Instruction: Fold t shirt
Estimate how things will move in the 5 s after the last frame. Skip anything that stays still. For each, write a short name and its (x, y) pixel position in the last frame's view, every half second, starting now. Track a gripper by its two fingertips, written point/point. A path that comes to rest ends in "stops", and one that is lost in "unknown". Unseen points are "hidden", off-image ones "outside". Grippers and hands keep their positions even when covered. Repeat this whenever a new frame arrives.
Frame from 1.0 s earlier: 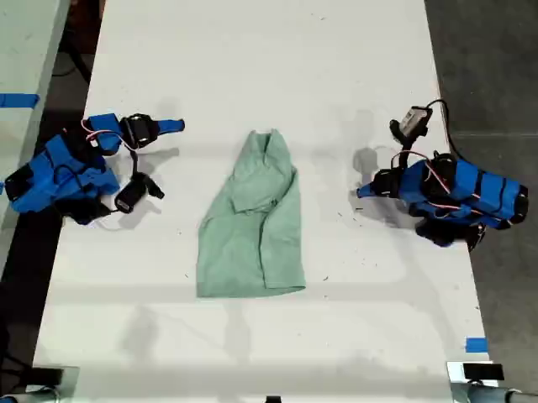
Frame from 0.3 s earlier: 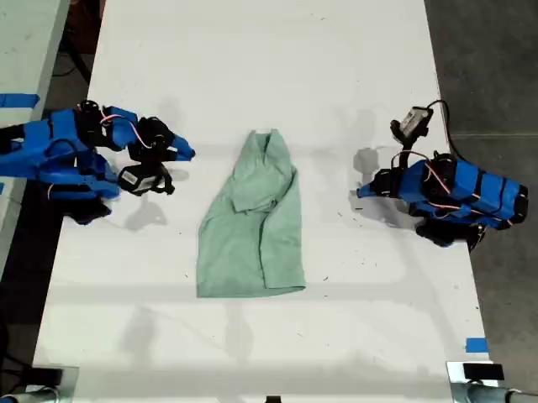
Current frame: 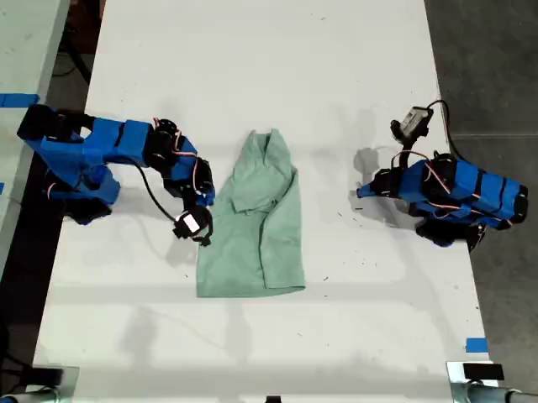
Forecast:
robot's left gripper: (216, 204)/(216, 204) (206, 264)/(231, 258) (199, 267)/(220, 263) (207, 267)/(207, 267) (202, 253)/(203, 253) (229, 246)/(229, 246) (260, 248)/(261, 248) (262, 244)/(271, 244) (233, 147)/(233, 147) (200, 137)/(200, 137) (180, 124)/(180, 124)

